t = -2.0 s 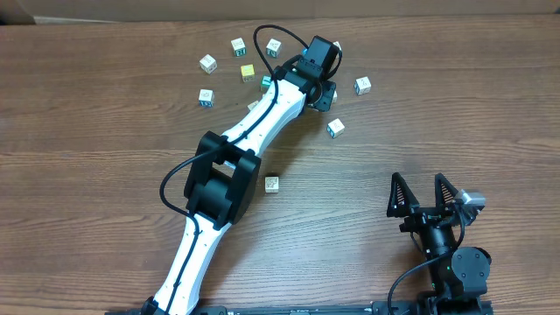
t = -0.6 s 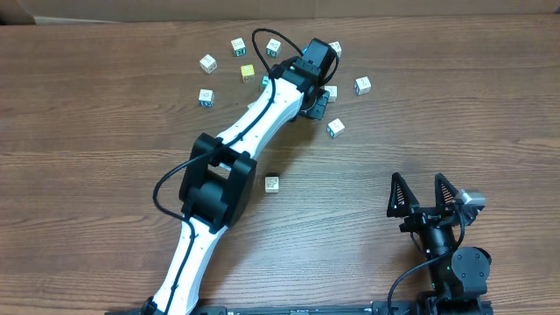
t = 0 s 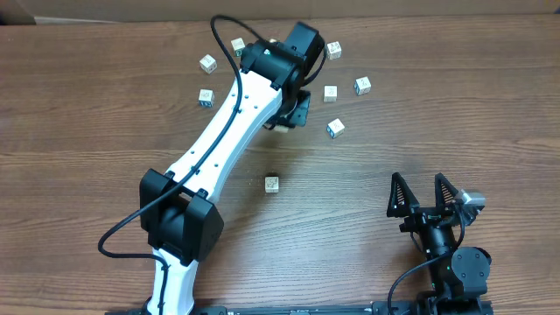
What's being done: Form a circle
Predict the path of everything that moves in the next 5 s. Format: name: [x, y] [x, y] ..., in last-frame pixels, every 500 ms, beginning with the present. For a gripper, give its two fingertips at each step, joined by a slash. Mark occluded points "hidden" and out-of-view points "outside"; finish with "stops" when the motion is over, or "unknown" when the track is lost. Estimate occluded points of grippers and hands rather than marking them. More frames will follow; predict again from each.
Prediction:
green number 7 block: [281, 126] [290, 154] [297, 176] [296, 184] [291, 185] [286, 186] [278, 186] stops
robot's left gripper: [279, 120]/[286, 121] [282, 153]/[289, 155] [292, 175]/[299, 176] [294, 180]/[300, 181] [285, 183]/[292, 183] [284, 183]/[291, 183] [271, 182]/[277, 182] [270, 181]/[276, 182] [269, 181]/[284, 183] [282, 174]/[289, 175] [301, 182]/[301, 182]

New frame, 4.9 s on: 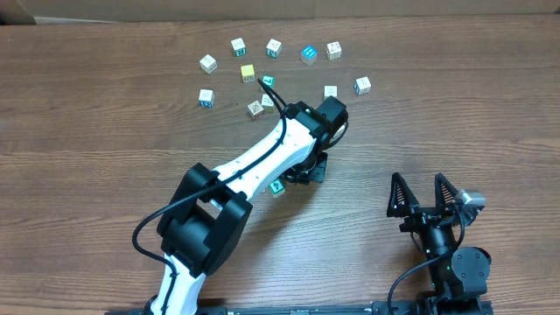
robot's left gripper: [298, 180]/[298, 180] [307, 194]/[307, 194] [302, 199]/[302, 199] [287, 200]/[287, 201] [275, 197]/[275, 197] [272, 198]/[272, 198] [278, 200]/[278, 200] [302, 185]/[302, 185] [299, 187]/[299, 187] [291, 181]/[291, 181] [282, 182]/[283, 182]

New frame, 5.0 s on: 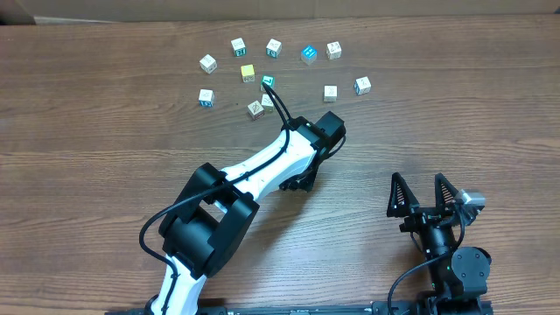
robot's left gripper: [282, 182]/[283, 182] [280, 185]/[280, 185] [281, 184]/[281, 184] [278, 202]/[278, 202] [275, 198]/[275, 198] [272, 196]/[272, 196] [287, 204]/[287, 204] [314, 183]/[314, 183] [312, 159]/[312, 159] [282, 135]/[282, 135] [271, 128]/[272, 128]

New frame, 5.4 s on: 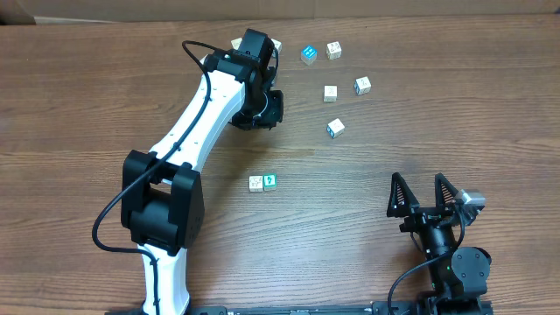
robot's left gripper: [273, 125]/[273, 125] [273, 120]/[276, 120] [279, 103]/[282, 103] [276, 73]/[282, 73] [263, 61]/[279, 60] [255, 59]/[287, 60] [251, 58]/[291, 60] [251, 56]/[291, 60] [252, 50]/[292, 55] [257, 80]/[279, 83] [258, 92]/[276, 95]

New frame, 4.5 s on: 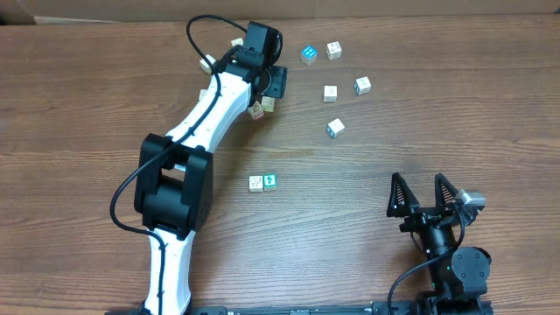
cream block with yellow side: [268, 102] [268, 102] [268, 102] [268, 102] [268, 103] [268, 104] [270, 101] hidden [249, 96] [258, 89] [257, 88]
robot's left gripper: [257, 80]/[279, 83] [258, 92]/[276, 95] [261, 96]/[277, 98] [263, 94]/[277, 96] [264, 96]/[276, 97] [266, 99]/[274, 100] [269, 87]/[277, 87] [250, 81]/[259, 81] [227, 81]/[255, 78] [221, 82]/[261, 77] [221, 82]/[261, 77]

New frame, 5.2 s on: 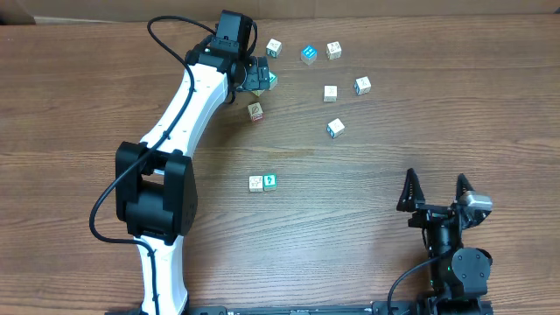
robot's left gripper: [221, 82]/[261, 77] [221, 82]/[261, 77] [221, 82]/[261, 77] [221, 82]/[261, 77] [221, 82]/[261, 77] [221, 82]/[261, 77] [217, 78]/[256, 72] [153, 92]/[189, 76] stops
robot's right gripper: [413, 171]/[457, 175] [399, 175]/[443, 171] [387, 182]/[426, 174] [401, 140]/[444, 134] [370, 57]/[413, 63] [352, 61]/[373, 67] [331, 78]/[355, 83] [271, 55]/[303, 56] [265, 55]/[296, 58] [261, 68]/[286, 70] [267, 79]/[288, 80]

